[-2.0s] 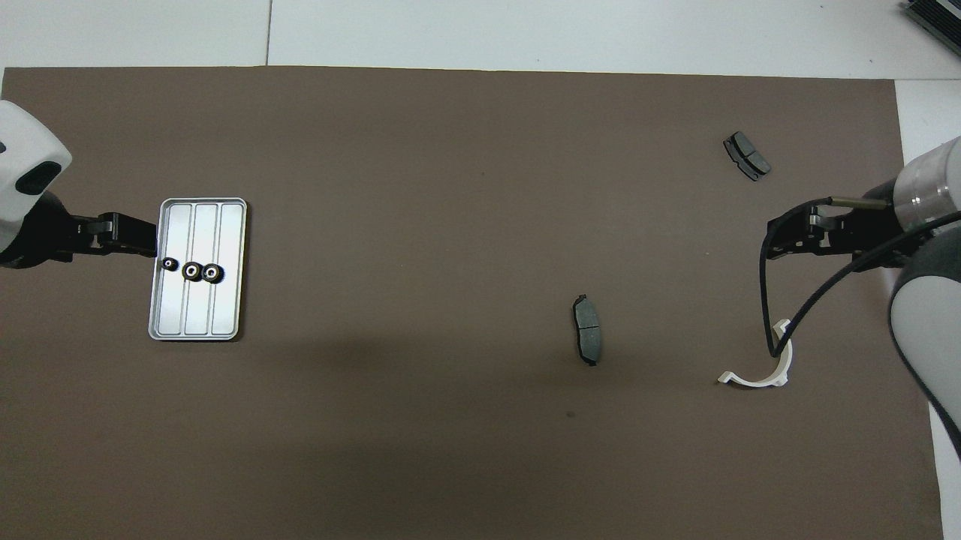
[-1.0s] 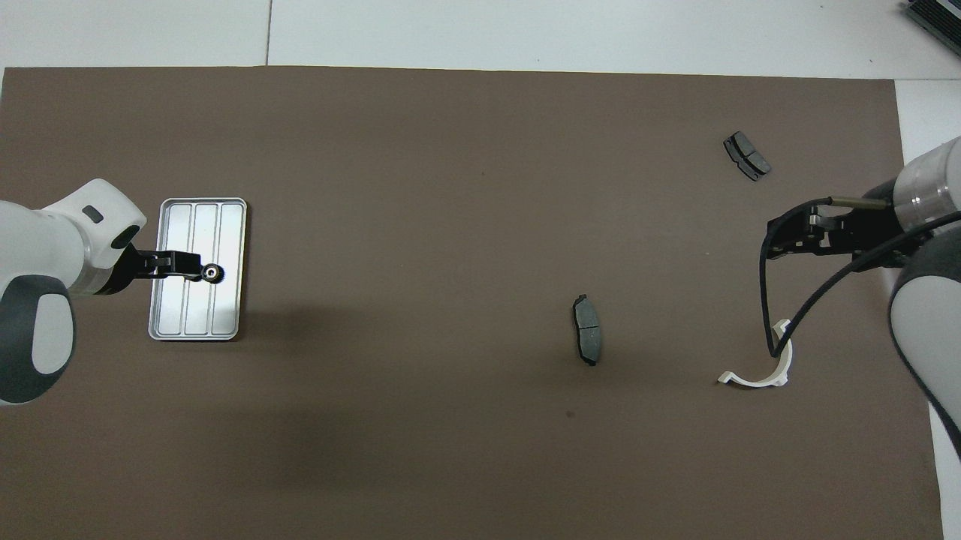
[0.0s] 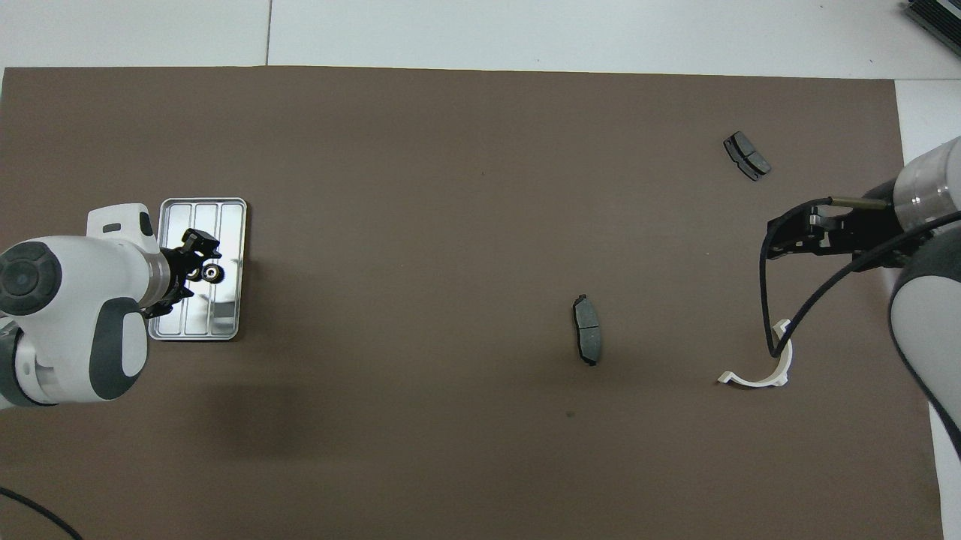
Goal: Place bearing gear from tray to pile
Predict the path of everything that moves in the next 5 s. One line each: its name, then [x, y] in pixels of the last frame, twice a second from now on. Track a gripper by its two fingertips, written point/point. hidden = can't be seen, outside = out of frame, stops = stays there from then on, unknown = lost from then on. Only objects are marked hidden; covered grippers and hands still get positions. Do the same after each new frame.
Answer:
black bearing gear: [213, 273] [213, 273] [213, 273] [210, 263] [206, 247] hidden hidden [419, 295] stops
robot's left gripper: [211, 249]/[186, 286] [219, 253]/[200, 287] [222, 258]/[210, 279] [221, 258]/[211, 276] [240, 216]/[227, 234] [391, 256]/[373, 269] [426, 289]/[405, 295] [431, 280]/[386, 291] [288, 220]/[245, 233] [203, 243]/[159, 247] [203, 264]/[163, 266]
robot's right gripper: [854, 260]/[774, 249] [854, 260]/[774, 249] [854, 260]/[774, 249] [854, 260]/[774, 249] [856, 260]/[776, 249] [854, 264]/[775, 252] [860, 264]/[781, 252] [838, 259]/[761, 246] [742, 252]/[671, 239] [592, 262]/[532, 248] [521, 270]/[464, 258]

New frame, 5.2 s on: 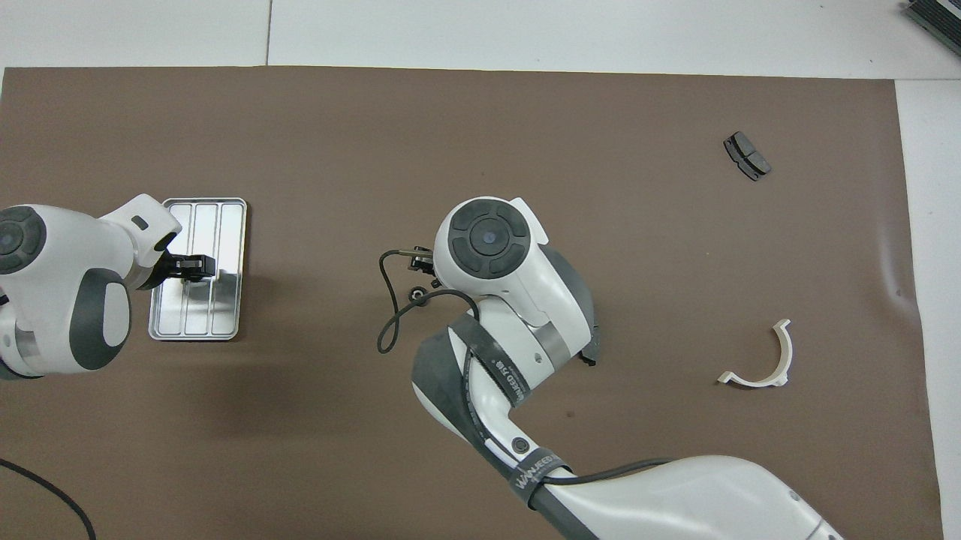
black bearing gear: [419, 295] hidden hidden hidden hidden hidden hidden hidden [746, 293] [746, 293] hidden
black bearing gear: [192, 272] [192, 272] [192, 272] [189, 262] [184, 248] hidden hidden hidden [431, 297] stops
robot's left gripper: [204, 266]/[165, 268] [207, 273]/[173, 274] [204, 274]/[181, 275] [199, 268]/[180, 269] [192, 242]/[173, 243] [259, 237]/[241, 240] [386, 266]/[368, 271] [447, 300]/[419, 305] [400, 258]/[353, 273] [249, 222]/[199, 235] [181, 251]/[134, 258]
robot's right gripper: [488, 277]/[432, 266] [454, 280]/[400, 274] [441, 286]/[389, 282] [443, 292]/[400, 290] [432, 292]/[413, 290] [452, 274]/[433, 272] [570, 277]/[550, 275] [676, 280]/[657, 281] [759, 284]/[740, 286] [770, 274]/[728, 278] [703, 251]/[647, 250]

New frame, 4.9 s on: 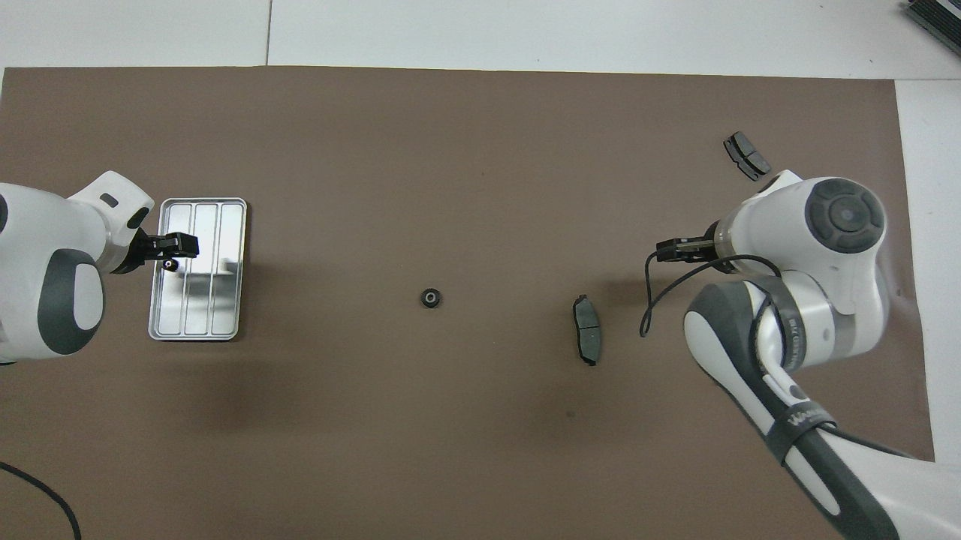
black bearing gear: [431, 297] [431, 297] [431, 297] hidden hidden hidden hidden hidden hidden hidden [688, 328]
small black bearing gear: [170, 264] [170, 264] [170, 264] [170, 264] [170, 264] [179, 259] [229, 240] [335, 247] hidden hidden [429, 293]
robot's left gripper: [186, 248]/[137, 255] [181, 261]/[142, 266] [180, 254]/[146, 258] [181, 250]/[149, 254] [175, 250]/[158, 252] [173, 247]/[161, 249] [222, 222]/[210, 225] [380, 248]/[369, 252] [456, 284]/[432, 291] [413, 234]/[364, 254] [264, 192]/[202, 208]
robot's right gripper: [721, 251]/[665, 253] [597, 254]/[542, 246] [489, 262]/[439, 250] [449, 284]/[412, 277] [451, 294]/[422, 289] [447, 294]/[428, 292] [499, 266]/[480, 262] [616, 269]/[597, 267] [659, 290]/[640, 288] [693, 315]/[674, 314] [716, 315]/[664, 313]

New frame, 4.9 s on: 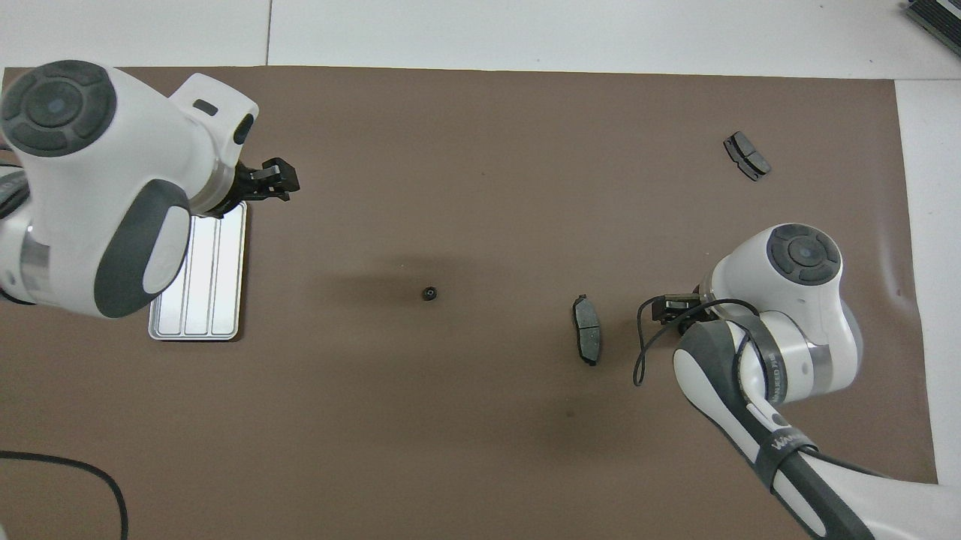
small black bearing gear: [429, 293] [429, 293] [429, 293] [429, 293] hidden hidden hidden hidden hidden hidden [695, 251]
robot's left gripper: [283, 189]/[223, 207] [162, 230]/[86, 237] [180, 229]/[101, 234] [203, 224]/[127, 223] [198, 234]/[124, 237] [166, 246]/[86, 251] [157, 248]/[77, 254] [162, 252]/[82, 257] [160, 255]/[80, 255] [160, 256]/[80, 255] [176, 258]/[96, 255]
robot's right gripper: [714, 319]/[666, 317] [661, 295]/[605, 290] [559, 283]/[505, 274] [480, 280]/[431, 273] [459, 286]/[422, 282] [447, 294]/[416, 292] [440, 290]/[428, 290] [486, 260]/[472, 259] [605, 260]/[591, 260] [699, 261]/[685, 262] [711, 247]/[698, 248]

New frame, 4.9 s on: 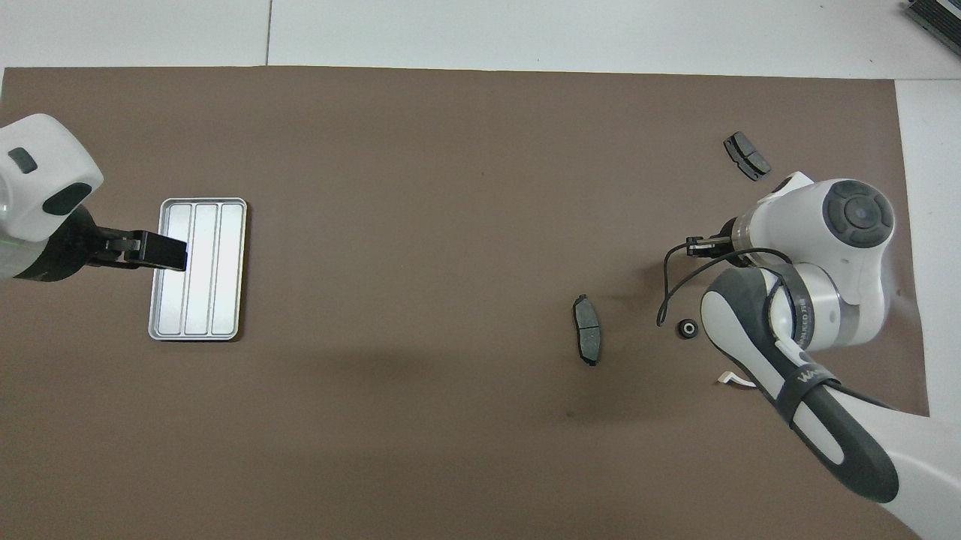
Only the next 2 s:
robot's right gripper: [713, 249]/[700, 249] [721, 245]/[691, 245] [763, 224]/[704, 224] [824, 225]/[749, 221] [837, 259]/[755, 256]

